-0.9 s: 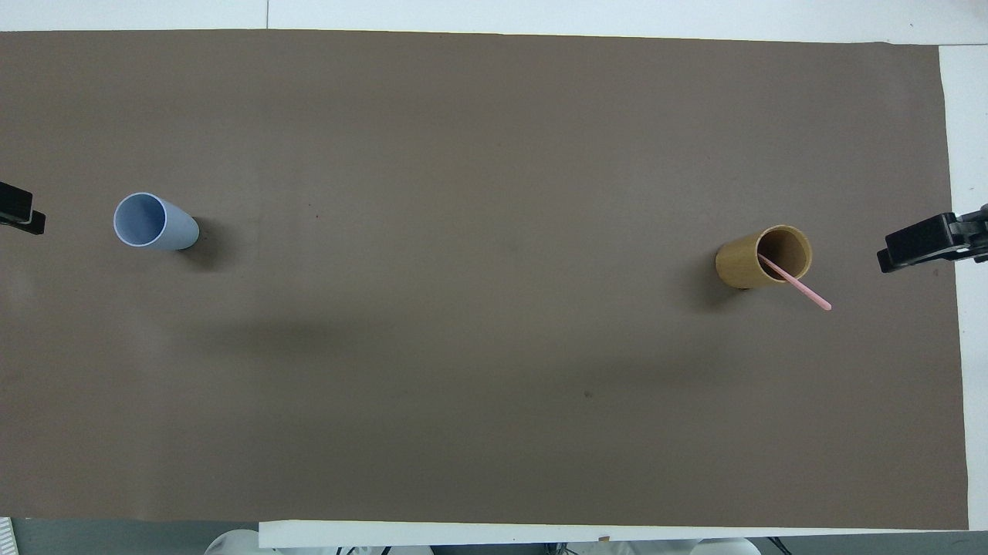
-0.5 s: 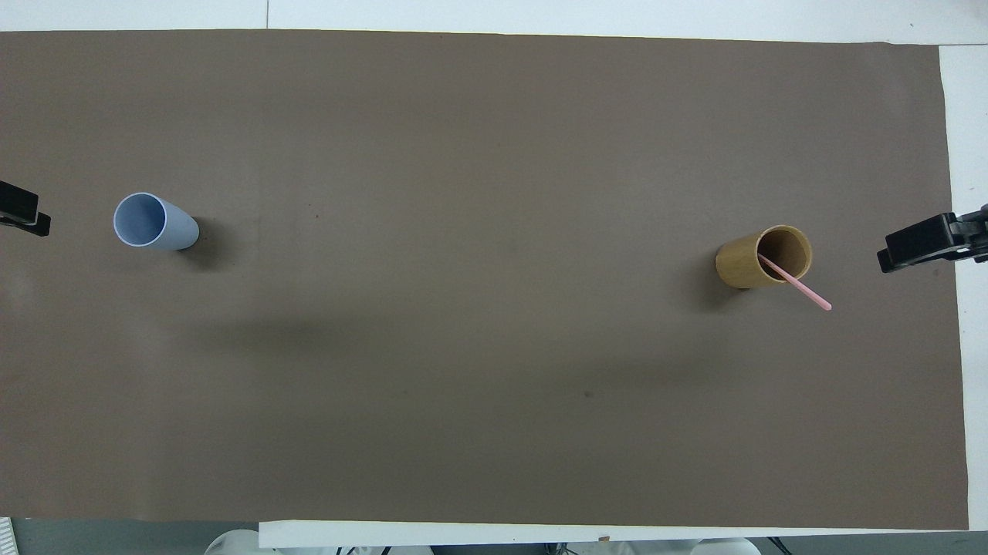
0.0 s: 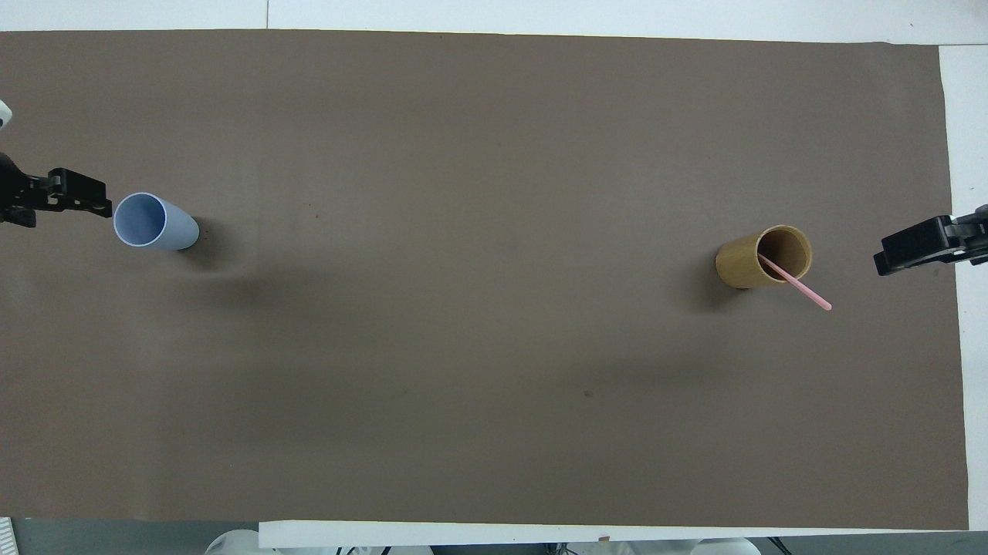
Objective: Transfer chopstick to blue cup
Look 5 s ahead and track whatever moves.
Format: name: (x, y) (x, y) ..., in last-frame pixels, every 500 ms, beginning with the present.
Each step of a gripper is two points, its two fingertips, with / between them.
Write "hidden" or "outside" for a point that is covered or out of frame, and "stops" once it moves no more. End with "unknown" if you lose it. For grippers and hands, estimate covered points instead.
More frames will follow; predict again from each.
blue cup: (154, 222) (154, 222) (156, 222) (323, 219) (422, 256) (426, 264) (420, 258) (418, 256) (420, 257) hidden hidden
pink chopstick: (786, 276) (786, 276) (786, 276) (786, 276) (789, 275) (794, 274) (835, 265) (771, 266) (516, 290) hidden hidden
robot's left gripper: (102, 208)/(30, 217) (134, 222)/(73, 233) (128, 231)/(111, 234) (268, 206)/(266, 207) (403, 270)/(401, 271) (402, 275)/(399, 276) (402, 251)/(388, 261) (277, 195)/(216, 241) (79, 223)/outside (68, 220)/outside (60, 216)/outside
robot's right gripper: (972, 254)/(885, 264) (935, 254)/(853, 268) (873, 263)/(803, 274) (835, 287)/(779, 297) (821, 295)/(795, 300) (811, 299)/(805, 300) (873, 287)/(867, 288) (815, 308)/(808, 309) (515, 327)/(508, 325) (390, 355)/(384, 353) (402, 343)/(396, 340)

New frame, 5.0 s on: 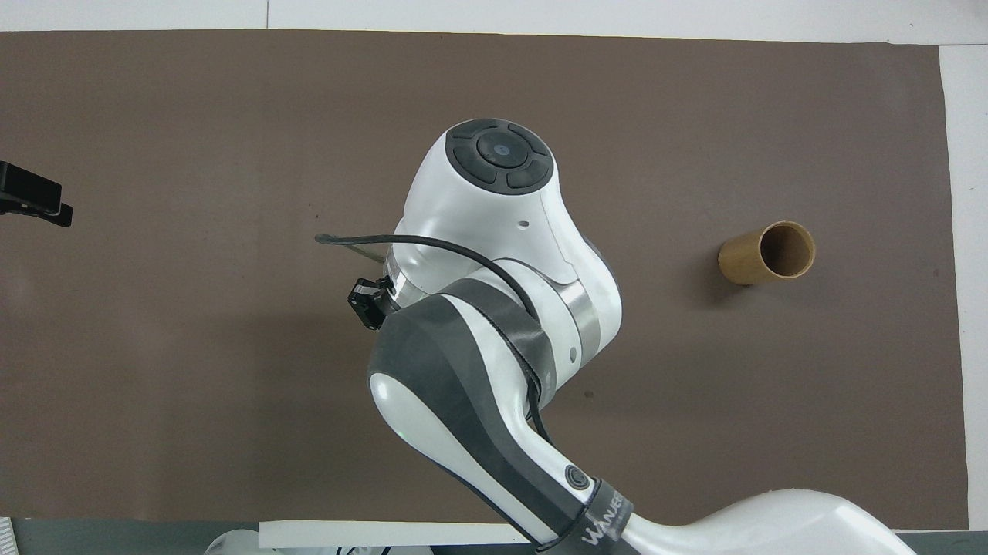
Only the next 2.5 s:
robot's right gripper: (401, 343)/(395, 341) (397, 327)/(391, 324) (421, 325)/(376, 303) (665, 199)/(592, 183) (914, 204)/(819, 199) outside/(951, 243)

